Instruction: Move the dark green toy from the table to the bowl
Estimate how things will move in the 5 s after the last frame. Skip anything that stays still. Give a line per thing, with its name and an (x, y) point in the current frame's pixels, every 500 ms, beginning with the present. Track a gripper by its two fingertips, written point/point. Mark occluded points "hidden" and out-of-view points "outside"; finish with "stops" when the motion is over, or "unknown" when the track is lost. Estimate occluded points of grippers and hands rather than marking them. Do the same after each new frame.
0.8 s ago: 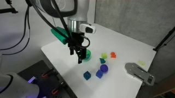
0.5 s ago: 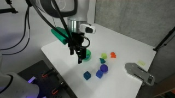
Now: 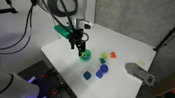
gripper: (80, 56)/(73, 50) (84, 50)/(78, 45) (93, 48)/(87, 43) (99, 48)/(93, 44) (102, 48)/(95, 45) (102, 53)/(96, 49) (104, 56)/(98, 53) (105, 59)/(98, 56) (106, 60)/(99, 59) (105, 60)/(101, 59) (103, 56)/(101, 56)

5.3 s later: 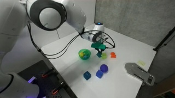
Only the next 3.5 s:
dark green toy: (99, 54) (93, 53) (91, 53) (89, 53) (88, 53) stops
gripper: (101, 53)/(99, 52) (95, 51)/(92, 50) (89, 51)/(87, 50) (90, 50)/(88, 49) (92, 49)/(86, 48) (90, 46)/(83, 44) (92, 45)/(84, 42) (91, 44)/(83, 40)

